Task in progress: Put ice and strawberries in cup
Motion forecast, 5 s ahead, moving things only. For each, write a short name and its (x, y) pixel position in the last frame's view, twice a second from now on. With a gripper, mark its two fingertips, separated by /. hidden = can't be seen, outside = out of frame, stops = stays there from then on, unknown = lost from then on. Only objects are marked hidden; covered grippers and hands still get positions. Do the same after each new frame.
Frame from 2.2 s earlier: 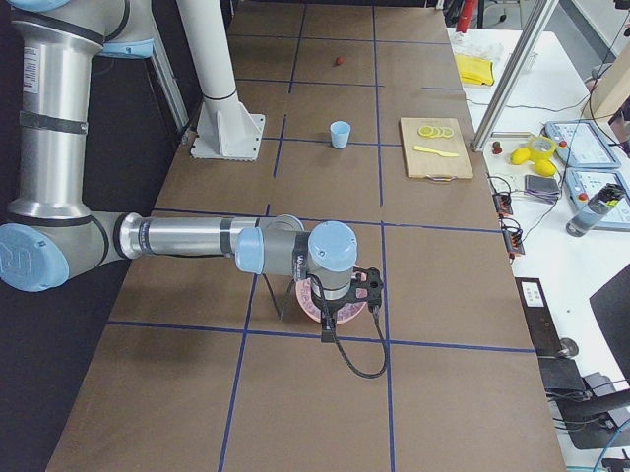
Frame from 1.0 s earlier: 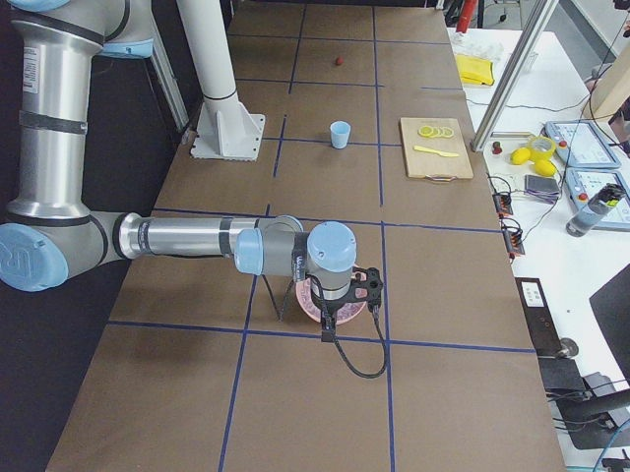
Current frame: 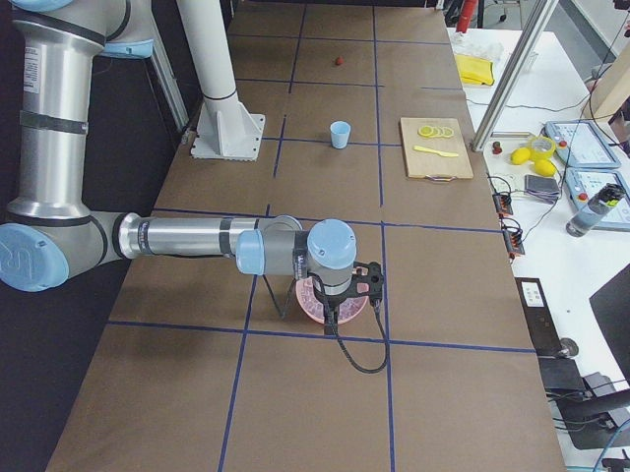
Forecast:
clear ice cube: hidden hidden hidden (315, 283) (315, 283) (315, 283) (315, 283) (315, 283) (315, 282) (314, 277) (318, 245)
left gripper: (326, 334)/(334, 334) (322, 315)/(329, 316) (318, 295)/(325, 298) (315, 285)/(321, 289) (311, 285)/(318, 289) (308, 284)/(315, 288) (310, 286)/(317, 290) (311, 284)/(318, 288) (312, 282)/(318, 286) (311, 276)/(318, 280) (315, 244)/(322, 248)

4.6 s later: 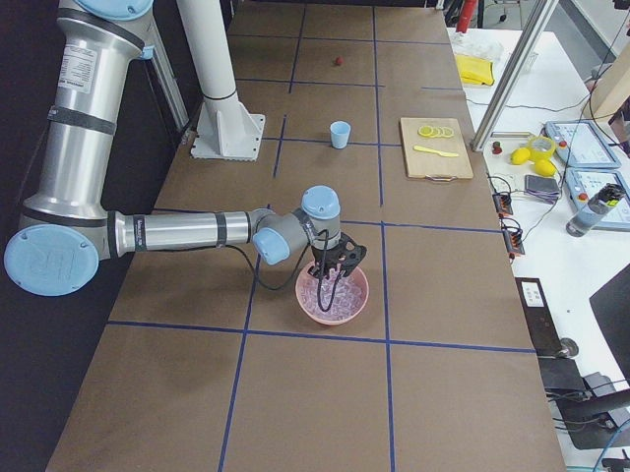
clear ice cube: (314, 273) (319, 237) (325, 200) (328, 164) (330, 127) (333, 122) (336, 125) hidden hidden hidden hidden
left gripper: (311, 272)/(318, 276) (316, 236)/(323, 239) (321, 199)/(328, 202) (324, 163)/(332, 166) (326, 126)/(334, 129) (329, 121)/(337, 124) (332, 123)/(339, 126) (333, 123)/(339, 126) (335, 147)/(342, 150) (339, 180)/(345, 183) (340, 220)/(347, 221)

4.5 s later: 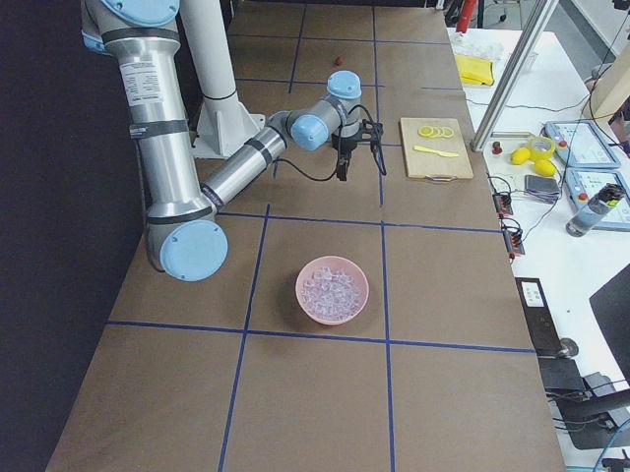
clear ice cube: (333, 304) (333, 304) (333, 304) (333, 304) (333, 304) (333, 304) (333, 304) (333, 304) (333, 304) (334, 297) (339, 273)
left gripper: (339, 178)/(345, 181) (340, 218)/(347, 219) (342, 258)/(349, 258) (343, 291)/(351, 289) (338, 297)/(346, 295) (333, 302)/(342, 300) (329, 307)/(339, 305) (328, 308)/(338, 306) (328, 307)/(337, 305) (330, 299)/(338, 297) (334, 275)/(342, 273)

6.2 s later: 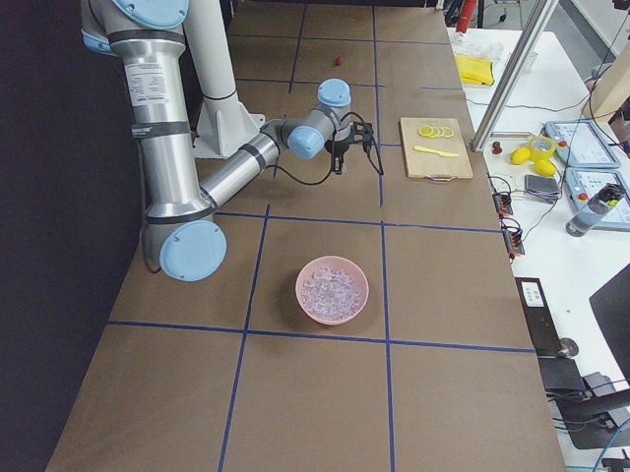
clear ice cube: (340, 171) (338, 142) (337, 123) hidden hidden hidden hidden hidden hidden hidden hidden
left gripper: (335, 172)/(342, 173) (333, 142)/(340, 144) (333, 123)/(338, 126) (332, 125)/(338, 128) (333, 151)/(339, 153) (334, 190)/(341, 191) (336, 230)/(343, 230) (338, 272)/(347, 272) (339, 297)/(348, 296) stops

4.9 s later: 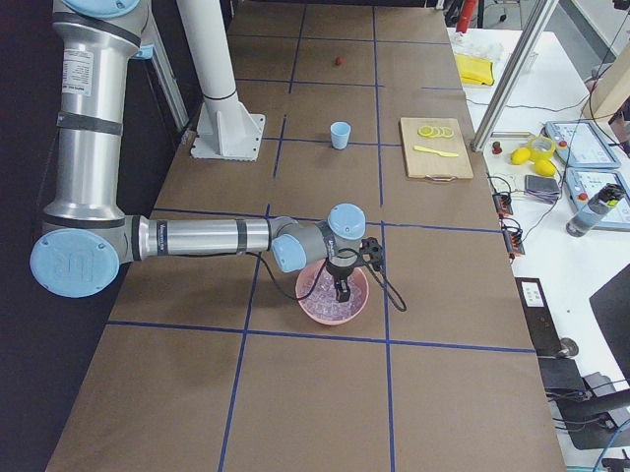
clear ice cube: (344, 303) (344, 303) (344, 302) (346, 278) (350, 251) (346, 203) (334, 137) (334, 123) (336, 120) hidden hidden
left gripper: (339, 301)/(348, 300) (339, 304)/(347, 302) (339, 306)/(347, 304) (341, 281)/(350, 280) (344, 255)/(352, 253) (340, 206)/(348, 206) (329, 137)/(337, 139) (329, 122)/(337, 125) (331, 119)/(339, 122) (331, 122)/(339, 125) (331, 125)/(339, 128)

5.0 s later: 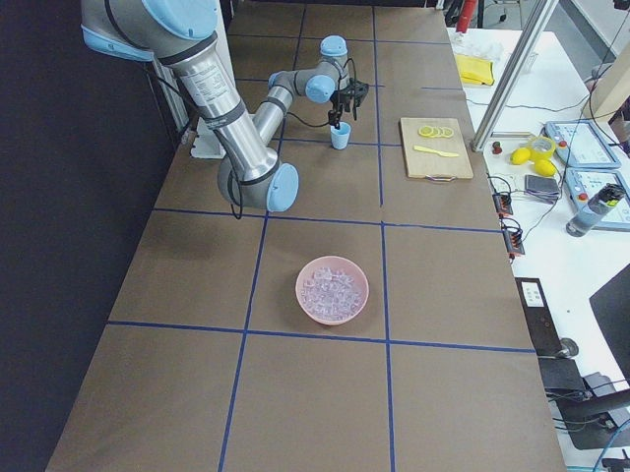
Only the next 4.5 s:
red strawberry: hidden hidden hidden (339, 61) (339, 61) (339, 61) (339, 61) (339, 61) (339, 68) (339, 79)
left gripper: (331, 125)/(339, 128) (332, 138)/(340, 141) (336, 167)/(343, 169) (339, 197)/(346, 198) (341, 207)/(348, 208) stops
right gripper: outside outside outside (340, 56)/(342, 52) (339, 58)/(341, 54) (338, 61)/(340, 57) (337, 64)/(339, 60) (337, 63)/(339, 60) (338, 70)/(340, 67) (339, 81)/(340, 78)

